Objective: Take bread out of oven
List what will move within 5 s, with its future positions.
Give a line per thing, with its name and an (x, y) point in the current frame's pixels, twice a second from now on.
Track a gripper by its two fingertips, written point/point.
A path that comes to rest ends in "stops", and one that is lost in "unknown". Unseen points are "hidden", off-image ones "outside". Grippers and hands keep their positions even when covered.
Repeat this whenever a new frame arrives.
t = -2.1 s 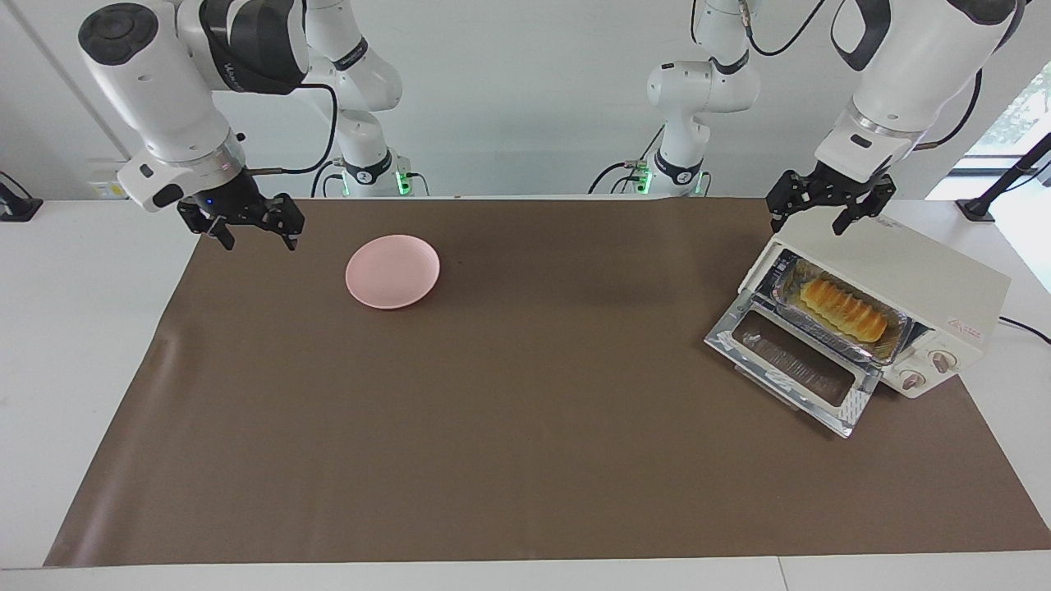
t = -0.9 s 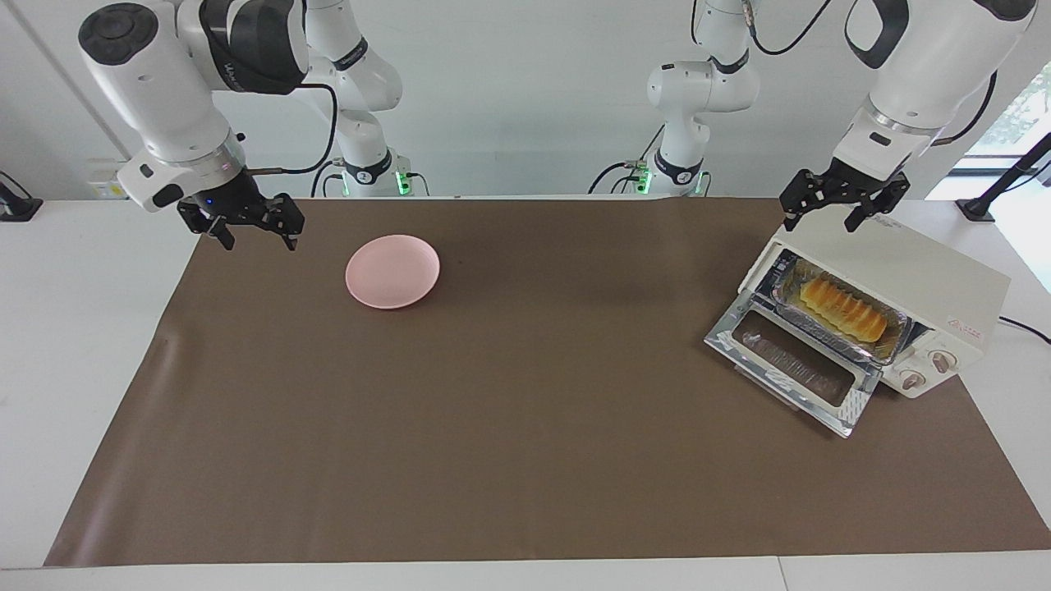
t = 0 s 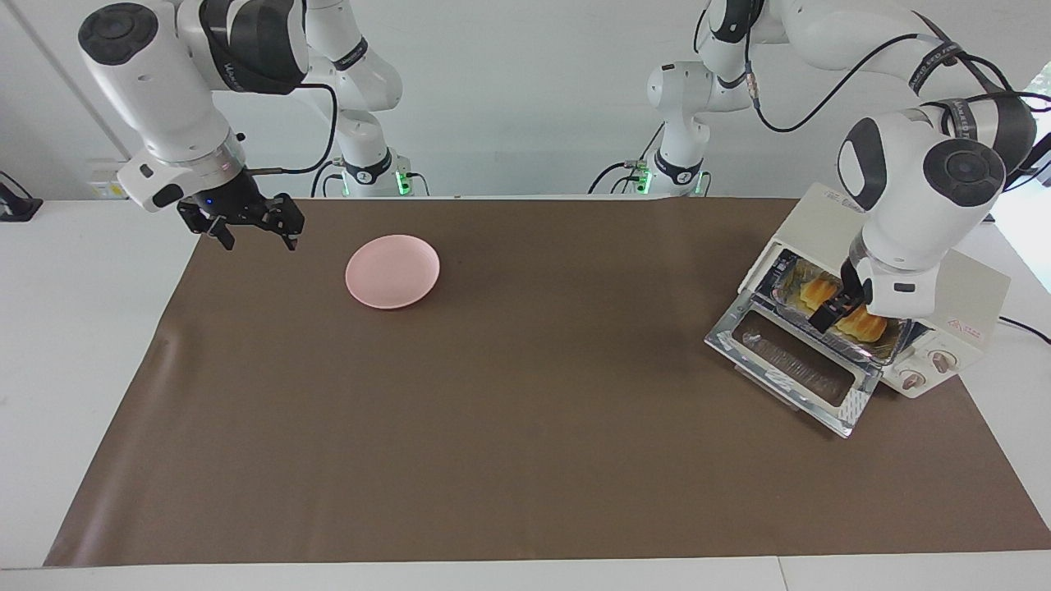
yellow ridged bread: (842, 309) (842, 309) (842, 309) (842, 309) (838, 317) (822, 340) (739, 358) (646, 359) (577, 364) (557, 360) (554, 356)
foil tray: (839, 310) (839, 310) (839, 310) (839, 311) (834, 317) (818, 339) (741, 358) (645, 355) (573, 359) (552, 356) (542, 348)
robot's left gripper: (822, 327)/(862, 296) (823, 357)/(847, 319) (811, 356)/(833, 320) (802, 348)/(819, 322) (811, 334)/(811, 333) (783, 348)/(783, 348) (686, 350)/(687, 350) (601, 339)/(602, 339) (530, 347)/(531, 347) (514, 342)/(515, 342) (508, 337)/(515, 338)

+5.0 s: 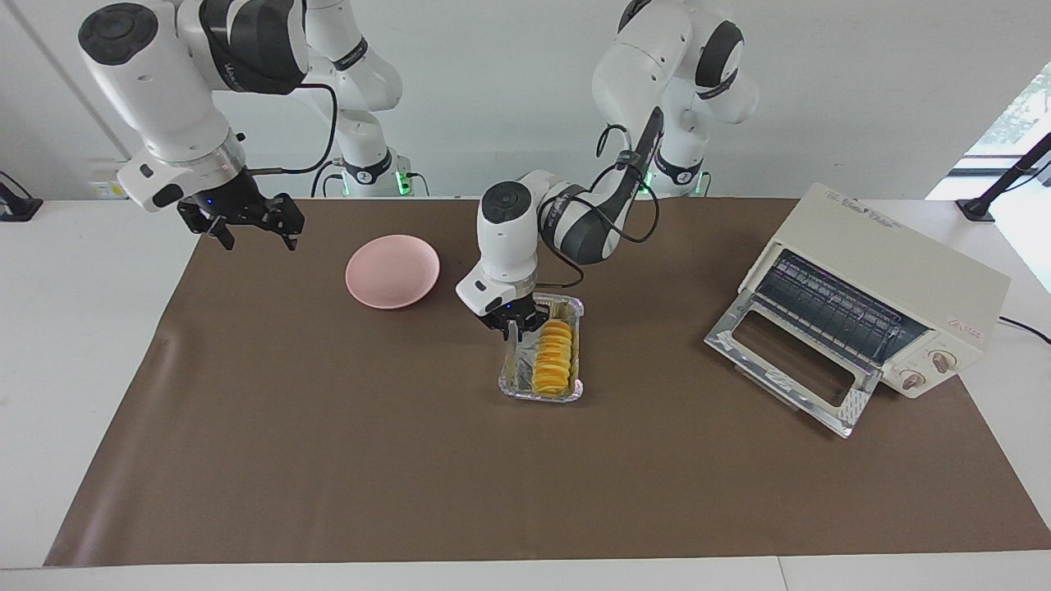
yellow ridged bread: (553, 356) (553, 356) (553, 356) (553, 356) (553, 356) (553, 356) (550, 355) (503, 379) (411, 385) (392, 381) (391, 382)
foil tray: (542, 348) (542, 348) (542, 348) (542, 348) (542, 348) (542, 348) (542, 348) (493, 371) (398, 379) (376, 376) (374, 374)
robot's left gripper: (508, 337)/(517, 338) (521, 331)/(571, 329) (684, 291)/(733, 276) (800, 239)/(850, 228) (784, 196)/(836, 191) (784, 207)/(837, 204) (785, 207)/(838, 205) (791, 201)/(845, 198) (794, 221)/(848, 219) stops
robot's right gripper: (233, 245)/(291, 246) (233, 244)/(291, 245) (282, 253)/(340, 250) (434, 300)/(484, 298) (484, 314)/(530, 318) (487, 330)/(527, 335) (499, 334)/(511, 336) (464, 346)/(465, 347) (366, 356)/(367, 356) (347, 358)/(349, 357) (321, 349)/(360, 344)

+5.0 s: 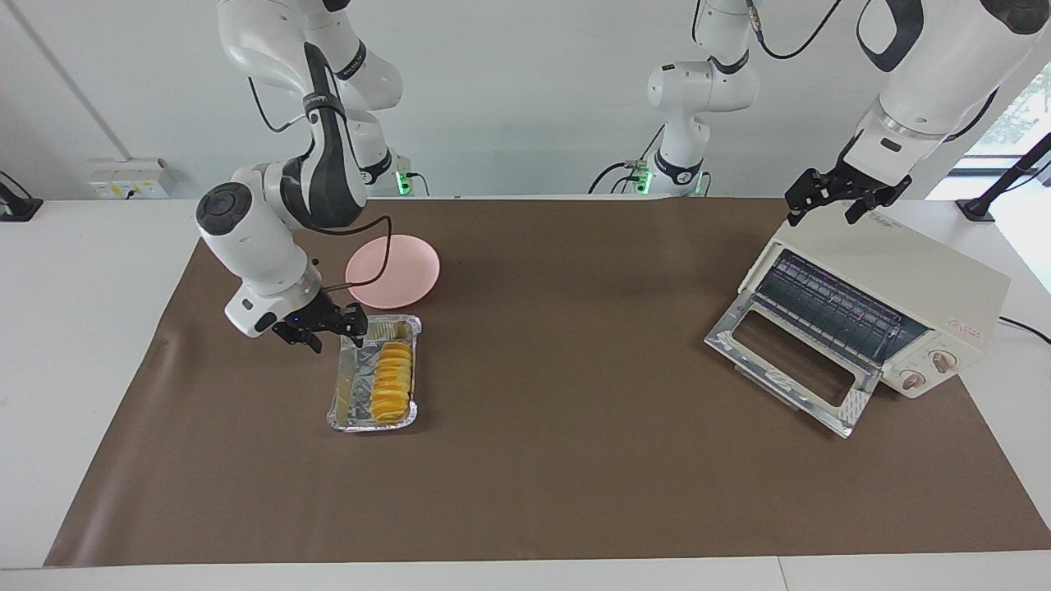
yellow ridged bread: (391, 382) (391, 382) (391, 382) (391, 382) (390, 380) (380, 362) (377, 310) (388, 267) stops
robot's right gripper: (322, 349)/(358, 345) (352, 358)/(399, 353) (360, 358)/(405, 355) (372, 359)/(408, 356) (384, 360)/(392, 359) (375, 337)/(379, 336) (373, 266)/(377, 266) (386, 243)/(389, 243) (390, 251)/(393, 251) (377, 251)/(403, 251) (325, 234)/(375, 235)

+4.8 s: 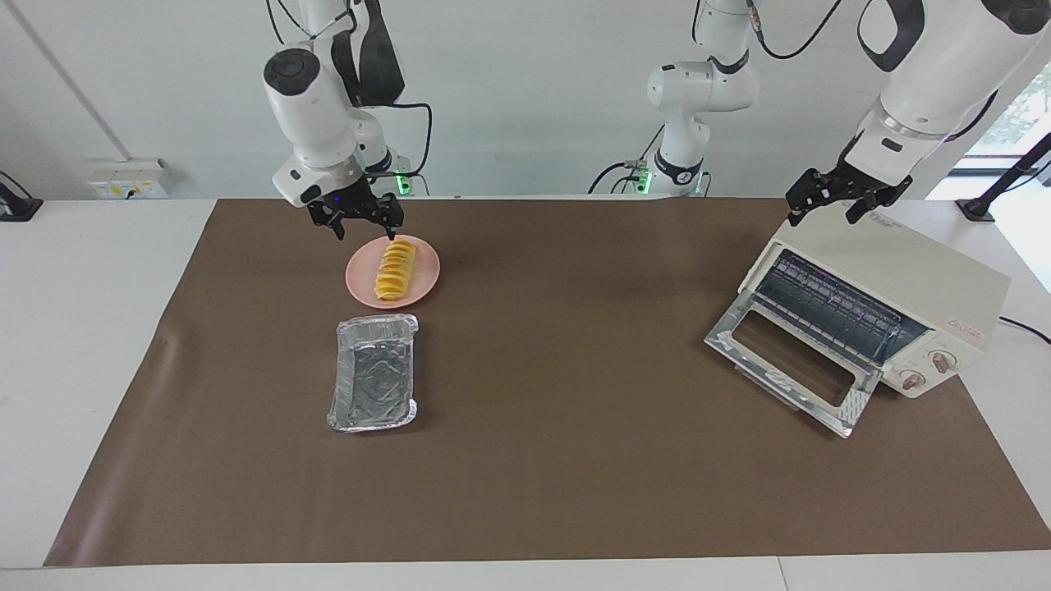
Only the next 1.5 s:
robot's right gripper: (342, 236)/(389, 238) (283, 234)/(338, 235) (264, 247)/(321, 250) (258, 242)/(314, 246)

